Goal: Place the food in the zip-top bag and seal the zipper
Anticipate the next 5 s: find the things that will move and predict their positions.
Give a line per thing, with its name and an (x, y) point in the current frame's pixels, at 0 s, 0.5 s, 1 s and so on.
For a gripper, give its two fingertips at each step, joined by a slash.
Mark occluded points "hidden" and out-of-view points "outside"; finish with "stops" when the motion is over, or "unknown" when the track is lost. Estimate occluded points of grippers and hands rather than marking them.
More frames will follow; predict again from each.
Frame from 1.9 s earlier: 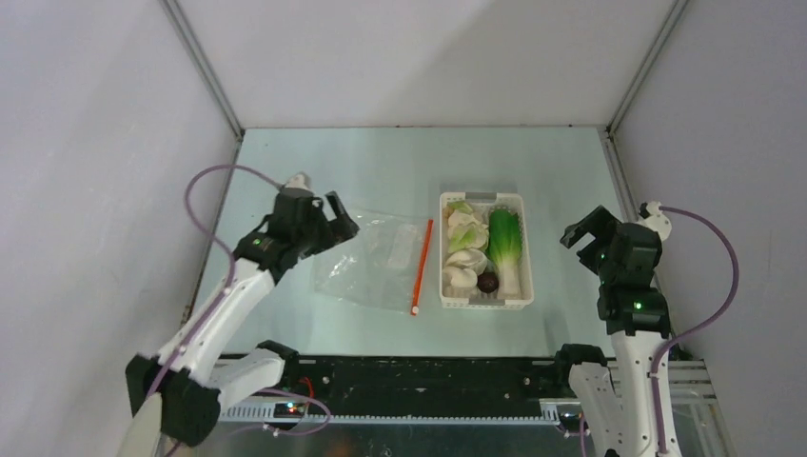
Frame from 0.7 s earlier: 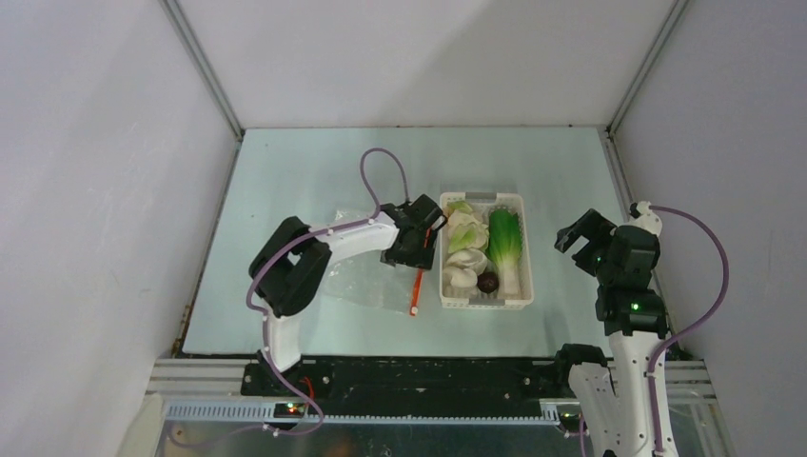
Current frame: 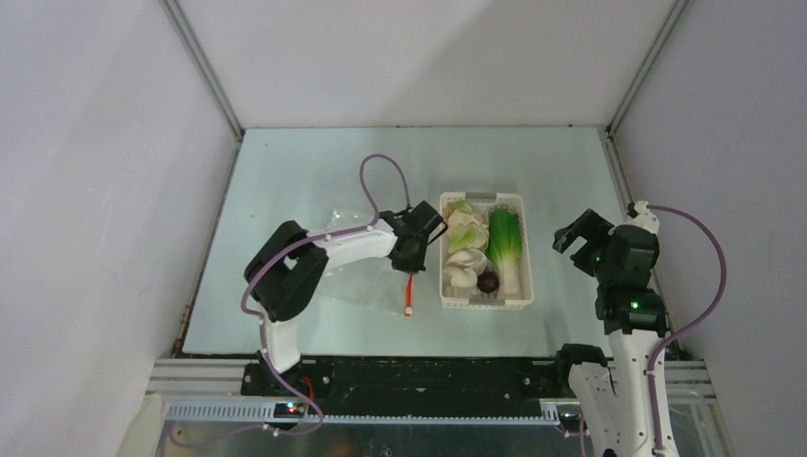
clear zip-top bag with orange zipper: (368, 259) (372, 250) (376, 244) (378, 247) (381, 251) stops
robot's left gripper: (413, 271)/(413, 271) (409, 253)/(409, 253) (402, 253)/(402, 253) (409, 256)/(409, 256) stops
robot's right gripper: (558, 232)/(589, 253) (518, 231)/(545, 240) (424, 241)/(456, 237) (417, 210)/(453, 210) (418, 206)/(454, 207) (418, 210)/(453, 213) (413, 221)/(449, 223) (420, 213)/(456, 216) (415, 219)/(449, 223) (404, 224)/(425, 226) (406, 228)/(406, 228)

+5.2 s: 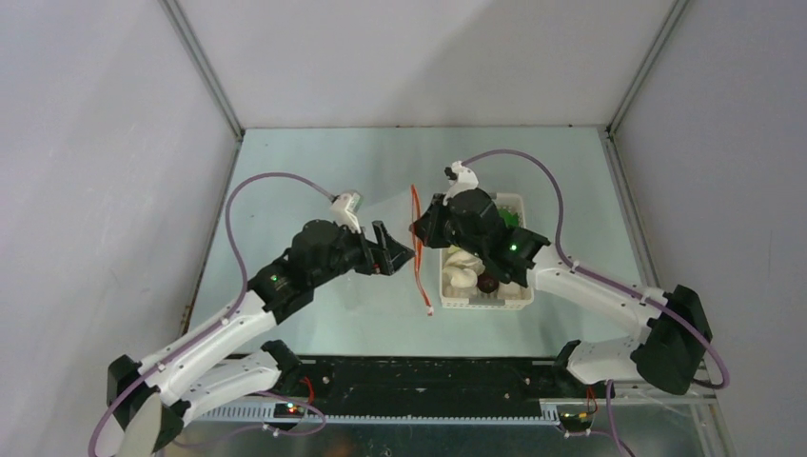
clear zip-top bag with orange zipper: (385, 256) (386, 259) (386, 259) (385, 259) (381, 260) (384, 258) (387, 256) (387, 250) (380, 241) (376, 238) (373, 237)
robot's left gripper: (385, 248)/(413, 251) (370, 216)/(402, 214) (378, 219)/(413, 216) (376, 220)/(411, 217) (377, 223)/(413, 219) (376, 232)/(410, 229) (379, 246)/(407, 244) (366, 244)/(368, 243) (335, 223)/(335, 223) (353, 229)/(353, 229) (364, 232)/(364, 232)
robot's right gripper: (411, 227)/(411, 227) (412, 235)/(412, 235) (413, 234)/(413, 234) (412, 235)/(412, 235) (410, 236)/(410, 236) (416, 233)/(416, 233) (415, 231)/(415, 231) (426, 226)/(426, 226) (420, 229)/(420, 229) (396, 235)/(421, 231) (429, 226)/(461, 223)

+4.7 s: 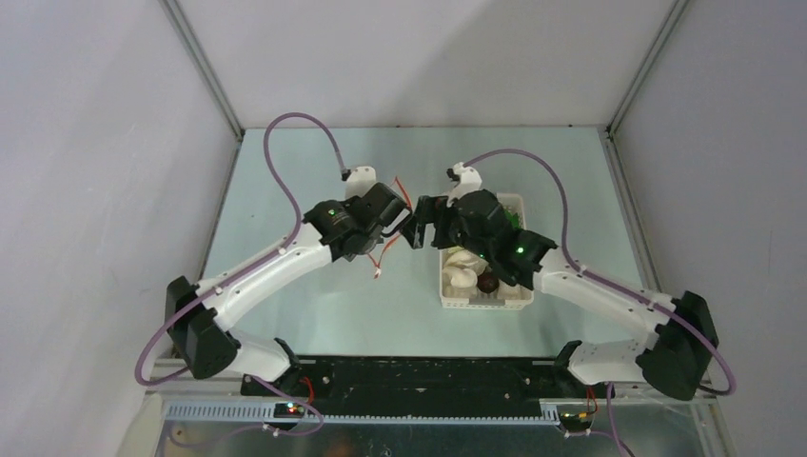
white oyster mushroom: (464, 266) (464, 266) (464, 266) (463, 269) (470, 267) (474, 257) (449, 227) (414, 215) (405, 223) (407, 237) (404, 243)
robot's left gripper: (360, 231)/(360, 231) (365, 230)/(365, 230) (370, 234)/(370, 234) (374, 233)/(374, 233) (374, 233)/(374, 233) (377, 233)/(377, 233) (384, 234)/(384, 234) (387, 238)/(387, 238) (386, 234)/(386, 234) stops
robot's right gripper: (401, 228)/(433, 224) (460, 231)/(491, 236) (455, 270)/(482, 278) (450, 276)/(464, 279) (470, 262)/(476, 263) (484, 250)/(490, 250) (456, 224)/(459, 223) (418, 205)/(421, 203) (410, 217)/(415, 215) (413, 236)/(418, 234) (404, 238)/(410, 236)

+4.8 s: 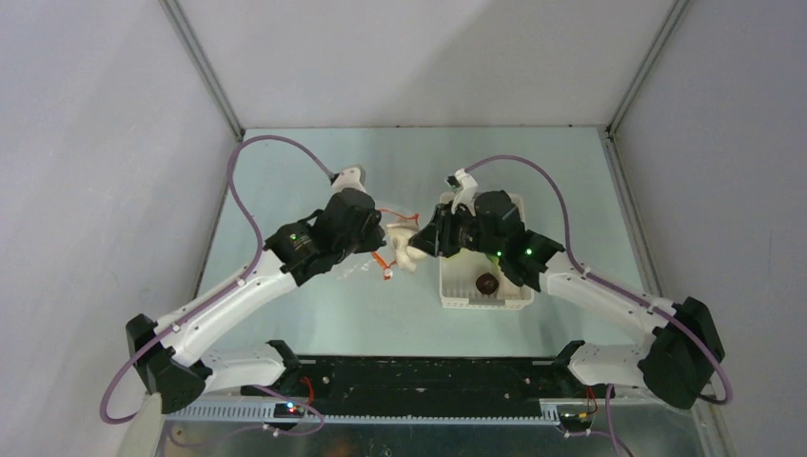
clear zip-top bag with orange zipper: (377, 245) (383, 244) (381, 241) (389, 244) (394, 246) (386, 244) (379, 242) (375, 242) (376, 242) stops
white oyster mushroom: (405, 246) (401, 237) (399, 228) (395, 236) (389, 248) (382, 254) (373, 258) (362, 260) (362, 260) (367, 260) (371, 260)
dark purple round fruit: (487, 284) (487, 284) (487, 284) (487, 284) (487, 284) (487, 284) (487, 284) (486, 284) (483, 284) (480, 279) (474, 254)
robot's left gripper: (382, 231)/(382, 231) (391, 233)/(391, 233) (401, 233)/(401, 233) (398, 233)/(398, 233) (391, 234)/(391, 234) (377, 230)/(377, 230) (356, 228)/(356, 228) (359, 228)/(359, 228) (361, 228)/(361, 228) (364, 228)/(364, 228) (369, 228)/(369, 228)
robot's right gripper: (410, 241)/(416, 239) (398, 225)/(404, 224) (405, 209)/(412, 210) (402, 219)/(422, 219) (428, 209)/(455, 207) (468, 219)/(499, 225) (458, 267)/(492, 265) (465, 280)/(497, 279) (469, 287)/(494, 286) (471, 282)/(489, 283) (473, 256)/(492, 257)

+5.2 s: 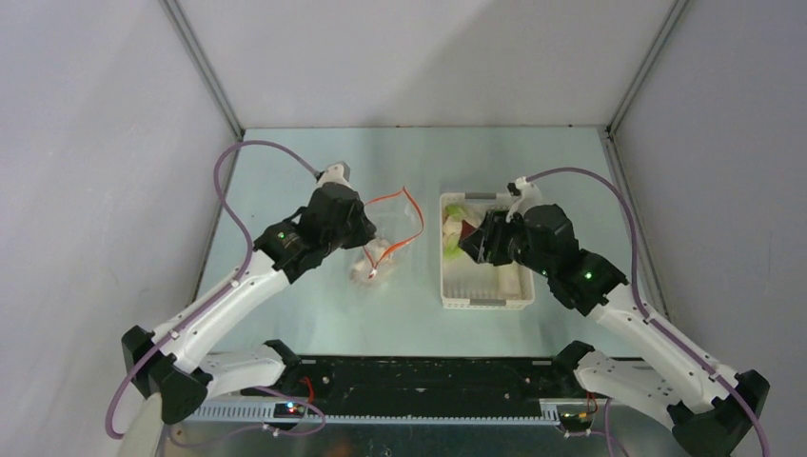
dark purple round fruit: (469, 234) (418, 227) (388, 227) (391, 236) (393, 245) stops
green bok choy with white stem: (506, 250) (506, 250) (506, 250) (506, 250) (506, 250) (506, 250) (506, 250) (506, 250) (506, 248) (508, 229) (473, 197)
robot's right gripper: (460, 243)/(477, 241) (395, 226)/(408, 220) (376, 234)/(399, 226) (381, 234)/(410, 223) (445, 198)/(475, 198) (487, 215)/(522, 222) (492, 223)/(522, 226) (491, 221)/(519, 222) (492, 229)/(514, 228) (506, 213)/(509, 213) (488, 175)/(490, 175)

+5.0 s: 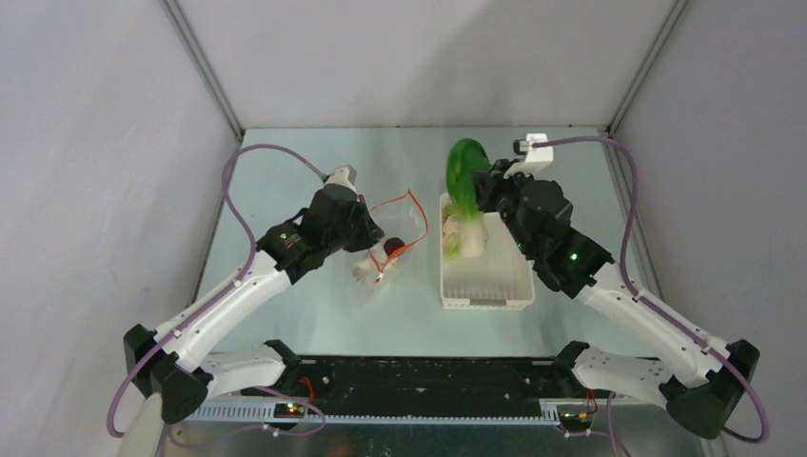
clear zip-top bag with orange zipper: (386, 246) (387, 249) (388, 250) (390, 259) (393, 260) (393, 264) (396, 269) (396, 273) (392, 279) (388, 284) (385, 288)
white oyster mushroom: (373, 264) (375, 266) (373, 266) (370, 267) (373, 270) (380, 279) (386, 286) (382, 295) (378, 299) (373, 302) (368, 304)
green bok choy with white stem: (468, 193) (420, 156) (400, 204) (403, 234) (415, 231) (417, 221) (410, 240) (409, 260) (405, 267) (402, 273) (398, 278)
robot's right gripper: (474, 170)/(476, 170) (430, 142)/(432, 142) (407, 188)/(408, 188) (407, 219)/(408, 219) (434, 209)/(436, 209) (427, 206)/(428, 207) (413, 225)/(415, 225) (407, 244)/(408, 244) (409, 251)/(411, 251) (408, 261)/(409, 260) (404, 258)/(405, 258)

